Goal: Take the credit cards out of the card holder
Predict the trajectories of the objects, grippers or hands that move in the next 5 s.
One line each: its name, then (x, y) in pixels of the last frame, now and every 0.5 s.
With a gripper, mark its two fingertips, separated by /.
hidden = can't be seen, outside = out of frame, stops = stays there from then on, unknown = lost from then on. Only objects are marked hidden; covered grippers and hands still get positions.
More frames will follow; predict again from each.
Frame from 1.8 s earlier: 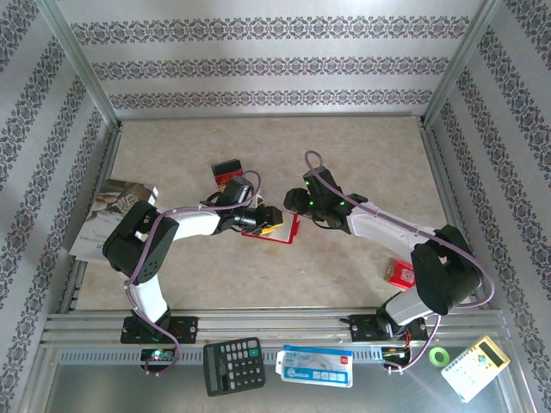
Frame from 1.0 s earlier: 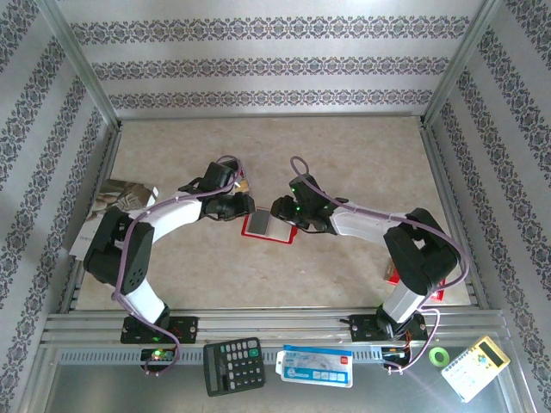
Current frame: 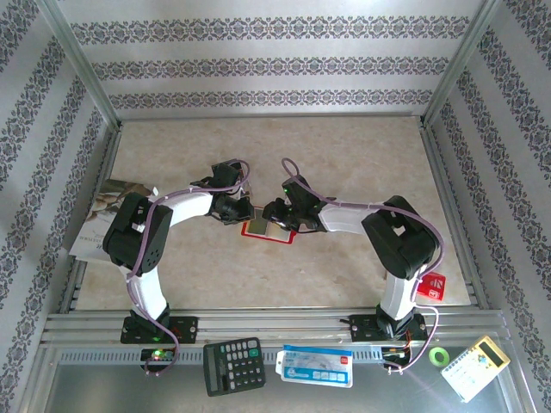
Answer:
black credit card: (258, 222) (260, 222) (260, 222) (260, 222) (260, 222) (260, 222) (262, 222) (263, 222) (263, 222) (263, 222) (276, 215)
robot's right gripper: (265, 216)/(272, 220) (264, 219)/(270, 223) (263, 220)/(268, 223) (266, 222)/(270, 224) (268, 224)/(270, 226) (267, 225)/(268, 225) (272, 226)/(273, 226) (270, 224)/(274, 227) (269, 224)/(272, 226) (272, 225)/(272, 225) (286, 226)/(287, 226)

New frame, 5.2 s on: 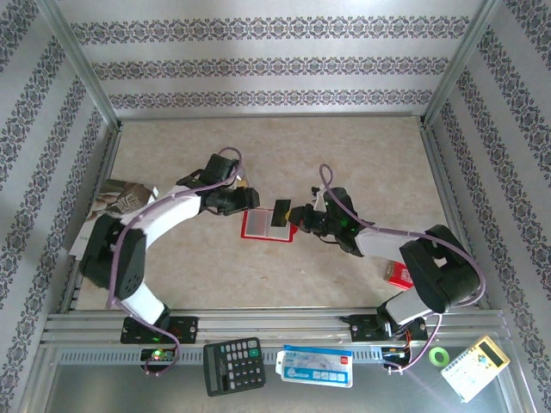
black credit card: (281, 213) (275, 194) (270, 176) (265, 163) (255, 168) (226, 156) (224, 144) (223, 156) (227, 161) (227, 166) (226, 167)
robot's left gripper: (243, 208)/(257, 204) (239, 196)/(254, 186) (256, 175)/(260, 168) (259, 171)/(259, 171) (250, 177)/(250, 177) (221, 164)/(221, 164) (219, 147)/(219, 147) (212, 160)/(212, 160) (218, 160)/(218, 160) (215, 164)/(215, 164) (214, 158)/(218, 166)
robot's right gripper: (287, 217)/(287, 217) (279, 190)/(279, 191) (274, 169)/(274, 169) (274, 168)/(274, 169) (279, 173)/(283, 183) (288, 182)/(302, 197) (291, 182)/(308, 198) (290, 182)/(307, 198) (290, 179)/(306, 196) stops

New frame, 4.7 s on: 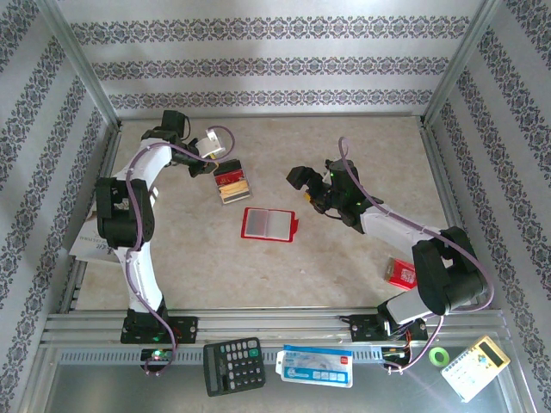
robot's left gripper: (216, 164)/(217, 166) (208, 145)/(218, 157) (189, 148)/(209, 149) (162, 169)/(189, 158) (161, 176)/(188, 164) (178, 180)/(202, 170) (190, 187)/(212, 178) (220, 211)/(236, 205) (243, 225)/(251, 222) (248, 226)/(253, 223) (253, 228)/(256, 226)
robot's right gripper: (289, 177)/(304, 195) (286, 179)/(302, 196) (258, 200)/(283, 208) (252, 218)/(278, 218) (258, 222)/(281, 221) (261, 224)/(283, 223) (268, 224)/(283, 223) stops

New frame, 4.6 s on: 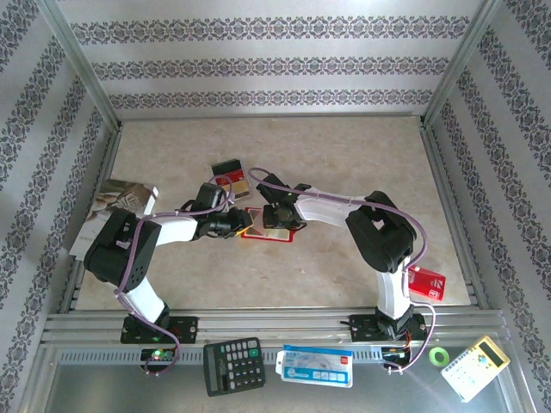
robot's left gripper: (248, 226)/(253, 224) (253, 228)/(257, 225) (267, 218)/(270, 216) (275, 222)/(283, 217) (255, 198)/(265, 193) (240, 205)/(248, 201) (247, 214)/(251, 213) (249, 221)/(251, 221) stops
robot's right gripper: (270, 223)/(282, 223) (270, 222)/(281, 222) (286, 202)/(300, 206) (298, 199)/(312, 205) (292, 196)/(306, 202) (264, 214)/(275, 217) (262, 218)/(269, 221) stops

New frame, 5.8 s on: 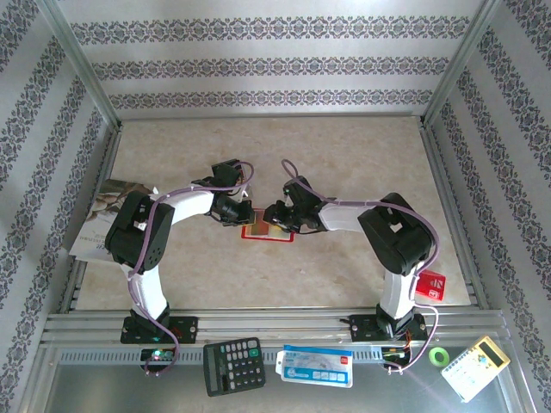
red credit card: (260, 222) (260, 222) (260, 222) (260, 222) (260, 222) (259, 222) (260, 222) (261, 222) (262, 220) (265, 208) (267, 196)
robot's left gripper: (251, 223)/(253, 223) (252, 222)/(253, 222) (252, 222)/(252, 222) (252, 222)/(252, 222) (252, 222)/(252, 222) (244, 219)/(250, 219) (252, 217)/(256, 217) (252, 222)/(259, 222) (251, 222)/(259, 221) (243, 216)/(257, 213) (242, 200)/(257, 192)
robot's right gripper: (265, 219)/(272, 223) (269, 218)/(272, 221) (269, 220)/(272, 221) (270, 221)/(272, 222) (269, 221)/(270, 222) (271, 222)/(272, 223) (272, 223)/(272, 223) (270, 221)/(273, 224) (272, 222)/(273, 222) (283, 221)/(283, 221) (281, 203)/(281, 203)

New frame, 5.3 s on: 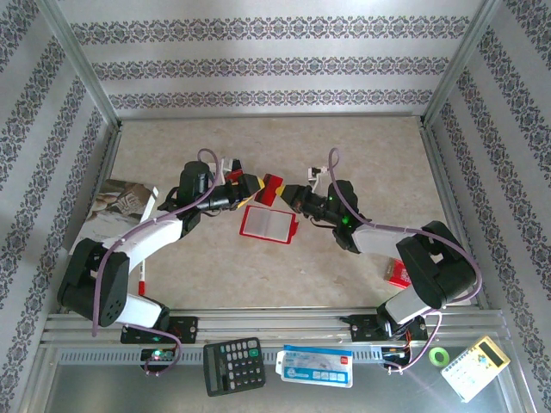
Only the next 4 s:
red credit card: (269, 189) (268, 182) (267, 182) (244, 172) (232, 166) (231, 167) (231, 170) (230, 174) (229, 176)
robot's left gripper: (253, 194)/(264, 186) (261, 189)/(263, 187) (261, 187)/(261, 187) (238, 174)/(238, 174) (229, 166)/(229, 166) (228, 167)/(228, 167) (224, 169)/(224, 169) (222, 173)/(222, 173) (220, 167)/(223, 174)
robot's right gripper: (277, 191)/(277, 191) (277, 183)/(277, 183) (278, 180)/(280, 185) (277, 188)/(283, 196) (278, 191)/(296, 202) (280, 192)/(300, 203) (276, 194)/(295, 204) (275, 192)/(294, 203) (271, 196)/(291, 207)

